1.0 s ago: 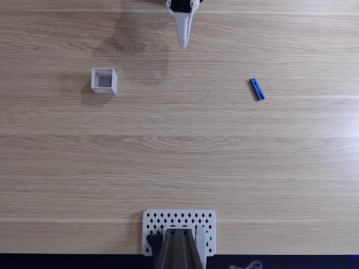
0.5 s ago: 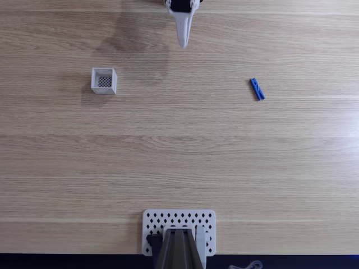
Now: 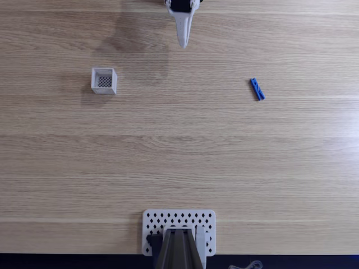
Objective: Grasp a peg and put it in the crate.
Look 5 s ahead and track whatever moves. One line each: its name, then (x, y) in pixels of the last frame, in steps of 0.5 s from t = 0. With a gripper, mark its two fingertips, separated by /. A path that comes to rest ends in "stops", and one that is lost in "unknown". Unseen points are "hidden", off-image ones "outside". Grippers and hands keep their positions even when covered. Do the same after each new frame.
gripper: (186, 48)/(186, 48) (186, 48)/(186, 48) (186, 48)/(186, 48) (186, 48)/(186, 48) (186, 48)/(186, 48) (194, 54)/(194, 54) (197, 69)/(197, 69) (243, 74)/(246, 73) (248, 84)/(259, 79) (251, 82)/(263, 77) (253, 87)/(265, 81)

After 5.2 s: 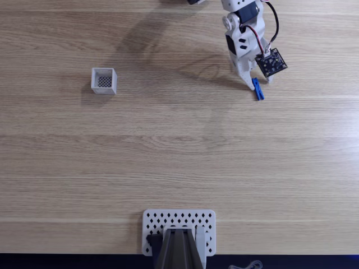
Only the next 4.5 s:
blue clothes peg: (258, 89) (218, 92) (169, 95) (113, 84) (95, 79) (104, 78) (107, 78) stops
gripper: (254, 88)/(265, 83) (252, 88)/(254, 87) (172, 94)/(175, 94) (103, 80)/(106, 81) (97, 78)/(99, 80) (97, 78)/(99, 80) (139, 85)/(139, 85) (187, 54)/(187, 54) (188, 49)/(188, 49) (188, 48)/(188, 48)

